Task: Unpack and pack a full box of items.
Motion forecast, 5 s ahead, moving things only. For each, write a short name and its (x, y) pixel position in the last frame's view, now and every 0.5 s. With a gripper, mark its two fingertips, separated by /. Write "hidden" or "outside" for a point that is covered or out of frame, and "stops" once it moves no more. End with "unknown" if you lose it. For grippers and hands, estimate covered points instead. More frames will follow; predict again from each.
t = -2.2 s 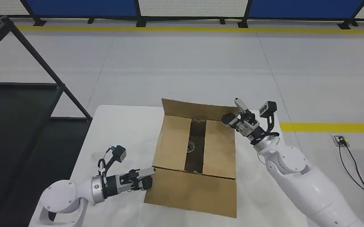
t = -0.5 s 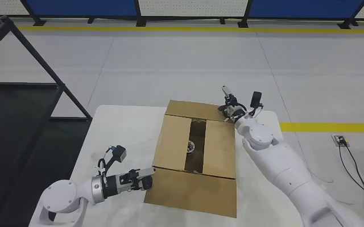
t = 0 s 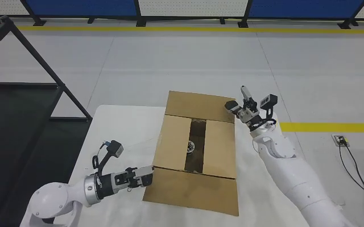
robot's left gripper: (151, 174)/(152, 168) (162, 153)/(166, 143) (186, 150)/(196, 139) (192, 153)/(205, 144) (202, 152)/(219, 145) (213, 148)/(230, 145) (232, 143)/(255, 141) (245, 149)/(270, 145) (249, 151)/(272, 145) (243, 129)/(261, 124) (173, 120)/(176, 118)
robot's right gripper: (244, 85)/(227, 103) (265, 124)/(241, 134) (282, 143)/(253, 150) (278, 142)/(251, 150) (285, 155)/(257, 161) (286, 158)/(257, 162) (309, 180)/(267, 175) (330, 183)/(284, 174) (302, 176)/(268, 171) (284, 166)/(262, 166) (274, 164)/(254, 168)

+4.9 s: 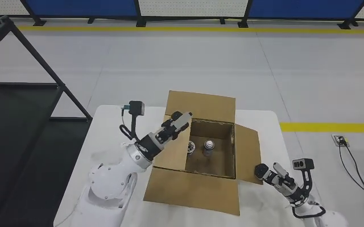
robot's left gripper: (184, 116)/(190, 114) (163, 126)/(165, 123) (163, 126)/(165, 123) (134, 127)/(131, 123) (112, 144)/(98, 139) (113, 144)/(100, 139) (106, 146)/(92, 141) (103, 150)/(88, 144) (102, 150)/(86, 145) (112, 158)/(106, 148) (98, 160)/(85, 150)
robot's right gripper: (277, 164)/(256, 167) (266, 163)/(246, 168) (271, 161)/(249, 163) (247, 144)/(231, 146) (202, 134)/(204, 142) (200, 134)/(205, 143) (188, 136)/(195, 146) (183, 133)/(186, 143) (187, 120)/(181, 134) (179, 122)/(175, 133) (150, 118)/(154, 132)

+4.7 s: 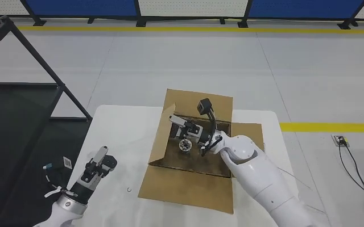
robot's left gripper: (111, 158)/(104, 147) (94, 162)/(80, 152) (94, 164)/(81, 154) (98, 157)/(78, 150) (119, 151)/(107, 139) (123, 151)/(113, 137) (124, 151)/(115, 137) (124, 152)/(116, 138) (126, 153)/(119, 138) (126, 158)/(120, 143) (123, 159)/(116, 145)
robot's right gripper: (171, 117)/(170, 129) (149, 119)/(153, 132) (142, 120)/(148, 134) (123, 119)/(137, 131) (125, 118)/(137, 131) (138, 129)/(149, 136) (149, 149)/(164, 155) (146, 153)/(163, 159) (149, 158)/(165, 163) (152, 149)/(164, 154) (154, 143)/(163, 148)

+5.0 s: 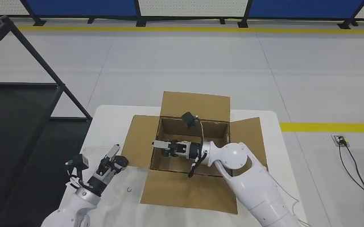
robot's right gripper: (154, 143)/(163, 148) (155, 141)/(164, 145) (168, 154)/(183, 145) (166, 156)/(189, 138) (170, 155)/(194, 135) (170, 155)/(194, 135) (170, 155)/(194, 135) (171, 156)/(195, 134) (182, 149)/(206, 125) (194, 153)/(216, 130) (197, 152)/(212, 136)

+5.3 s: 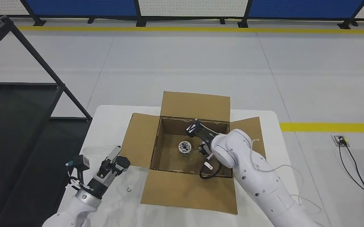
purple and white spray can: (205, 148) (202, 146) (197, 137) (197, 137) (223, 141) (256, 146) (281, 152) (276, 158) stops
robot's right gripper: (198, 150)/(211, 137) (199, 146)/(205, 139) (196, 137)/(204, 129) (197, 135)/(205, 128) (232, 116)/(242, 110) (290, 126)/(302, 124) (281, 151)/(291, 149) (274, 156)/(282, 153) (275, 157)/(284, 155) (268, 158)/(296, 151) (270, 129)/(307, 122)

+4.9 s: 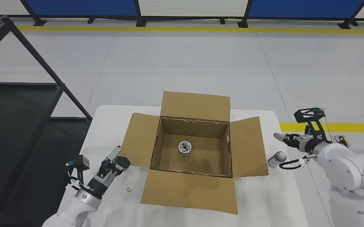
round silver metal part: (185, 148) (185, 148) (185, 148) (185, 148) (185, 148) (185, 148) (181, 142) (184, 138) (187, 139) (237, 129) (267, 124)
robot's right gripper: (273, 135)/(309, 130) (218, 143)/(249, 117) (173, 159)/(197, 134) (171, 160)/(195, 137) (171, 156)/(196, 139) (173, 152)/(197, 138) (175, 145)/(185, 138) (177, 142)/(187, 134) (180, 142)/(191, 133) (212, 123)/(226, 117) (274, 136)/(289, 133)

